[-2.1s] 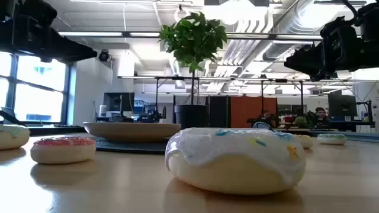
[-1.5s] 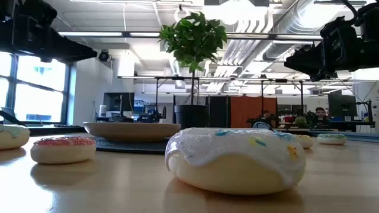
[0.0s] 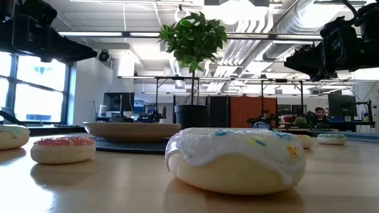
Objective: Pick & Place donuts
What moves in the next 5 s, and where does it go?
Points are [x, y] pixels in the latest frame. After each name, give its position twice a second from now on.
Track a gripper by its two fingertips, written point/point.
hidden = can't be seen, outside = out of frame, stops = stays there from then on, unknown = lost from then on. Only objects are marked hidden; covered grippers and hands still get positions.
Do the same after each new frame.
robot's left gripper: [97, 53]/[93, 50] [97, 53]/[93, 51] [97, 53]/[93, 51] [97, 54]/[93, 51] [90, 45]/[78, 39] [92, 46]/[82, 38] [96, 21]/[89, 14] [101, 24]/[93, 13] [109, 33]/[104, 24] [110, 33]/[106, 24] [111, 34]/[107, 26]
robot's right gripper: [287, 61]/[284, 64] [287, 61]/[284, 64] [287, 61]/[284, 64] [287, 61]/[284, 64] [287, 61]/[284, 64] [287, 61]/[284, 64] [287, 61]/[284, 64] [287, 61]/[284, 64] [285, 54]/[284, 58] [287, 53]/[287, 57] [313, 113]/[313, 115]

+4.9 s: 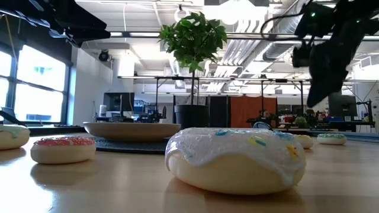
small teal-frosted donut: [332, 139] [332, 139] [308, 129] [247, 102] [236, 125] hidden hidden hidden hidden hidden hidden
small yellow-frosted donut: [298, 142] [298, 142] [298, 142] [298, 142] [298, 142] [298, 142] [298, 142] [299, 143] [261, 109] [250, 119] [249, 122]
robot's right gripper: [309, 105]/[310, 107] [326, 131]/[326, 131] [332, 142]/[334, 142] [238, 92]/[238, 92] [239, 129]/[240, 129] [234, 109]/[238, 110] [279, 102]/[277, 106] [297, 145]/[295, 144] [257, 109]/[257, 110] [247, 118]/[248, 118] [251, 125]/[253, 125]

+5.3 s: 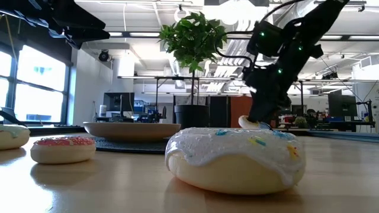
small green-frosted donut: hidden hidden hidden hidden hidden hidden hidden hidden hidden [336, 100] [233, 103]
robot's left gripper: [110, 34]/[106, 25] [143, 48]/[145, 43] [207, 84]/[215, 83] [236, 110]/[245, 113] [227, 109]/[235, 113] [210, 53]/[216, 52] [152, 31]/[155, 27] [136, 66]/[138, 62] [138, 64]/[140, 60] [140, 62]/[143, 58] [141, 63]/[143, 60]
robot's right gripper: [249, 124]/[252, 124] [244, 118]/[248, 120] [245, 119]/[249, 121] [245, 118]/[248, 120] [253, 109]/[256, 110] [263, 88]/[264, 92] [280, 49]/[271, 63] outside outside [293, 79]/[291, 80] [238, 109]/[238, 109]

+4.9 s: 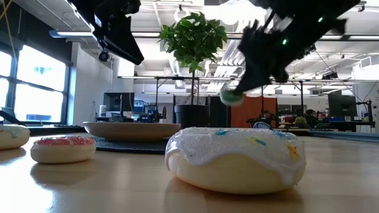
small green-frosted donut: [232, 98] [239, 126] [240, 131] hidden hidden hidden hidden hidden hidden hidden hidden
small pink sprinkled donut: [63, 150] [63, 150] [63, 150] [63, 150] [63, 150] [63, 150] [63, 150] [70, 137] [127, 126] [216, 117] hidden
robot's left gripper: [141, 62]/[144, 59] [140, 63]/[142, 59] [140, 64]/[141, 59] [139, 64]/[140, 59] [140, 63]/[141, 58] [148, 55]/[150, 48] [123, 38]/[124, 29] [116, 32]/[116, 23] [116, 32]/[116, 24] [116, 34]/[116, 26] [117, 34]/[117, 27]
robot's right gripper: [235, 95]/[235, 95] [242, 123]/[242, 123] [245, 127]/[248, 127] [235, 115]/[238, 117] [212, 80]/[214, 87] [165, 55]/[167, 68] [84, 105]/[95, 115] [77, 148]/[84, 152] [158, 81]/[158, 81] [216, 113]/[216, 113] [222, 125]/[223, 125]

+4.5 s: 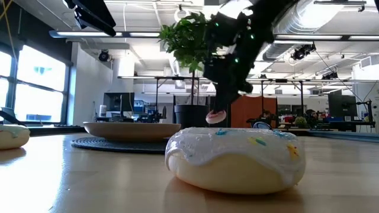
robot's left gripper: [116, 34]/[116, 26] [117, 34]/[117, 27] [117, 34]/[117, 27] [117, 34]/[117, 27] [129, 25]/[130, 19] [83, 43]/[68, 25] outside outside [125, 73]/[124, 72] [205, 84]/[205, 84] [204, 114]/[205, 114]
robot's right gripper: [216, 113]/[216, 113] [222, 125]/[223, 125] [216, 122]/[218, 122] [206, 100]/[208, 102] [195, 73]/[196, 76] [198, 72]/[198, 73] [200, 75]/[200, 76] [199, 74]/[199, 75] [210, 62]/[210, 63] [263, 67]/[266, 67] [270, 66]/[273, 68]

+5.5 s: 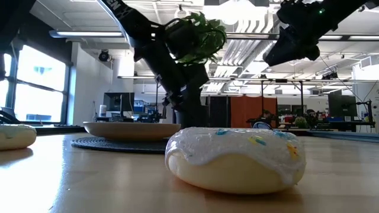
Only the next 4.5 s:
large mint-frosted donut: [6, 137] [6, 137] [6, 137] [6, 137] [5, 138] [6, 138] [49, 123] [130, 95] [136, 122] hidden
robot's left gripper: [199, 119]/[203, 119] [176, 71]/[178, 68] [100, 55]/[99, 50] [18, 120]/[14, 120] [13, 129]/[7, 129] [14, 136]/[8, 137] [55, 109]/[55, 109] [128, 79]/[128, 79] [135, 113]/[135, 113] [133, 115]/[136, 117]
robot's right gripper: [266, 62]/[269, 65] [263, 62]/[266, 64] [235, 44]/[235, 49] [228, 40]/[228, 46] [228, 41]/[228, 46] [228, 41]/[228, 46] [227, 42]/[228, 47] [225, 36]/[225, 41] stops

